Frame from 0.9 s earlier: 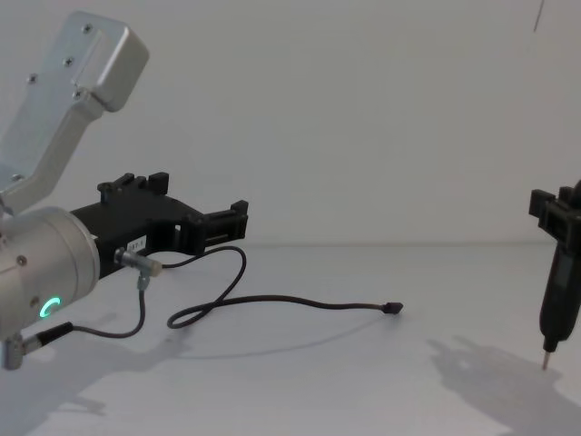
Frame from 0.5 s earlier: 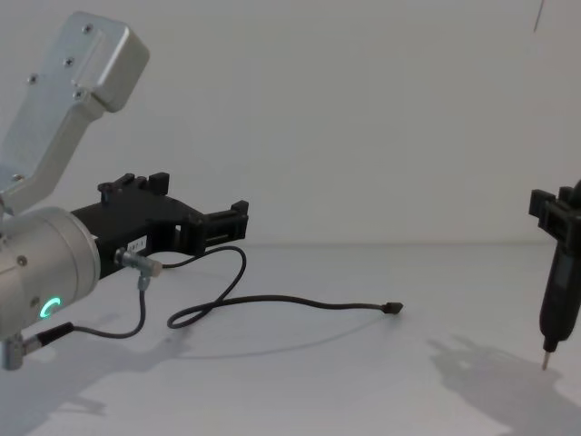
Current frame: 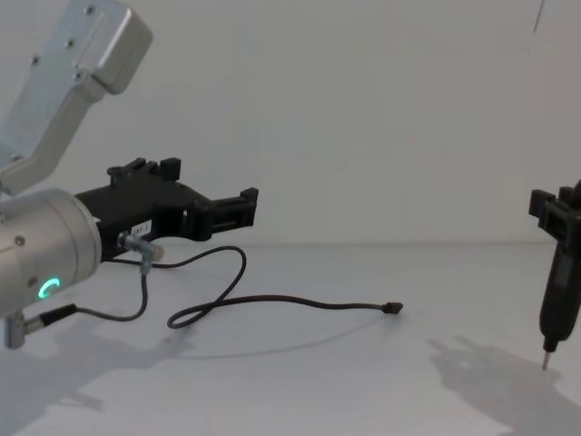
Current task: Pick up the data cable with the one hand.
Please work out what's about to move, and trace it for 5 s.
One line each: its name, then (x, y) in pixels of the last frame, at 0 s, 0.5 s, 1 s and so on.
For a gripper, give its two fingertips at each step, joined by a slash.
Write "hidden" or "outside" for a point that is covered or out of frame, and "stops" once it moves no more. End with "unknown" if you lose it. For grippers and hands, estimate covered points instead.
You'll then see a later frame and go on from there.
black data cable: (221, 294) (221, 294) (221, 294) (221, 294) (221, 294) (220, 294) (217, 293) (216, 282) (214, 253) (204, 216) (196, 190)
black test pen: (563, 283) (563, 283) (563, 283) (563, 283) (563, 283) (563, 283) (563, 283) (563, 283) (563, 281) (563, 268) (562, 228)
left gripper: (174, 167)/(252, 197) (211, 157)/(280, 193) (242, 183)/(297, 227) (253, 225)/(302, 275) (266, 262)/(308, 314) (284, 275)/(314, 320) (295, 287)/(307, 307) (303, 267)/(309, 276) (302, 206)/(307, 216) (271, 135)/(275, 144) (248, 85)/(252, 95)
right gripper: (537, 202)/(566, 196) (537, 202)/(566, 196) (537, 202)/(566, 196) (537, 202)/(566, 196) (537, 202)/(566, 196) (537, 202)/(566, 196) (537, 202)/(566, 196) (537, 202)/(566, 196) (538, 199)/(566, 194) (540, 187)/(569, 182) (541, 180)/(570, 174)

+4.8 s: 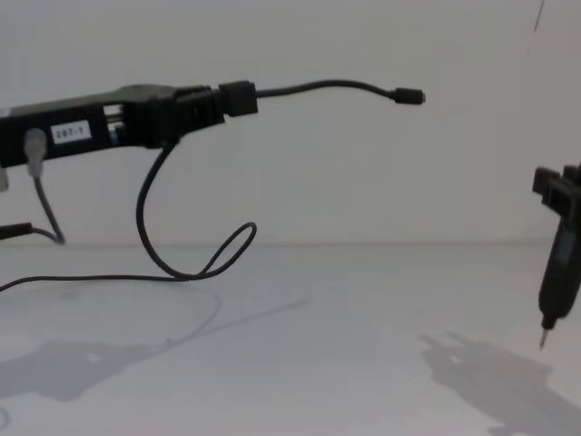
black data cable: (198, 194) (193, 185) (189, 175) (185, 167) stops
black test pen: (564, 261) (558, 180) (553, 98) (537, 31) (482, 20) (467, 15) (461, 11) (456, 7) (450, 7) (445, 7) (442, 6)
left gripper: (252, 92)/(256, 102) (243, 76)/(246, 86) (233, 59)/(237, 70) (225, 46)/(229, 57) stops

